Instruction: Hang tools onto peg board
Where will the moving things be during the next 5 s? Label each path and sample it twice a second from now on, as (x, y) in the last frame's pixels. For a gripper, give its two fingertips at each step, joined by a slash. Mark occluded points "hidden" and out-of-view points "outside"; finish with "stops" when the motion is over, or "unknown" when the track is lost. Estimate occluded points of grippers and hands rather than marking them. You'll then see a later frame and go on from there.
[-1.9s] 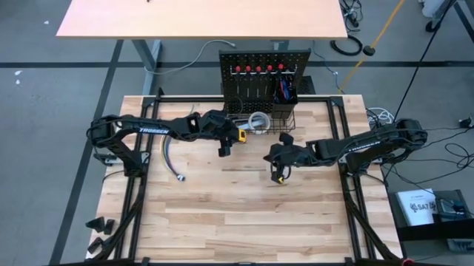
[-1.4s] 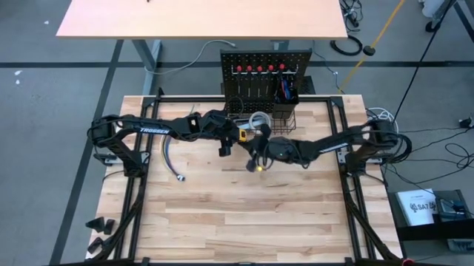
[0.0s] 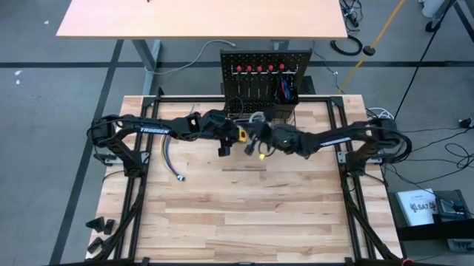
robot's left gripper: (238, 130)/(238, 140) (238, 130)/(239, 140) (238, 130)/(239, 140) (237, 131)/(237, 141) (234, 131)/(234, 140) (231, 133)/(231, 143) (232, 131)/(232, 145) (232, 125)/(232, 140) (229, 117)/(229, 133) (227, 117)/(228, 133) (220, 121)/(221, 138)
robot's right gripper: (238, 122)/(238, 122) (274, 72)/(274, 72) (271, 46)/(271, 46) (267, 48)/(267, 48) (265, 50)/(265, 50) (264, 51)/(264, 51) (264, 51)/(264, 51) (265, 51)/(265, 51) (267, 49)/(267, 49) (271, 48)/(271, 48) (280, 111)/(280, 111)

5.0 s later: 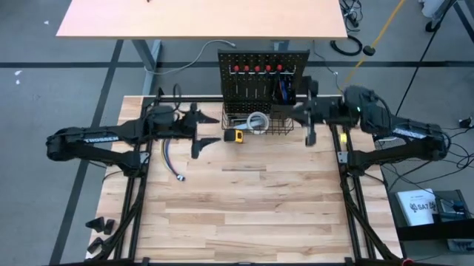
robot's left gripper: (220, 121)/(221, 138) (218, 133)/(219, 150) (211, 133)/(214, 148) (194, 133)/(197, 147) (189, 135)/(191, 149) stops
robot's right gripper: (280, 111)/(280, 111) (284, 140)/(284, 140) (283, 145)/(283, 145) (289, 144)/(289, 144) (290, 146)/(290, 146) (290, 149)/(290, 149) (293, 152)/(293, 152) (298, 151)/(298, 151) stops

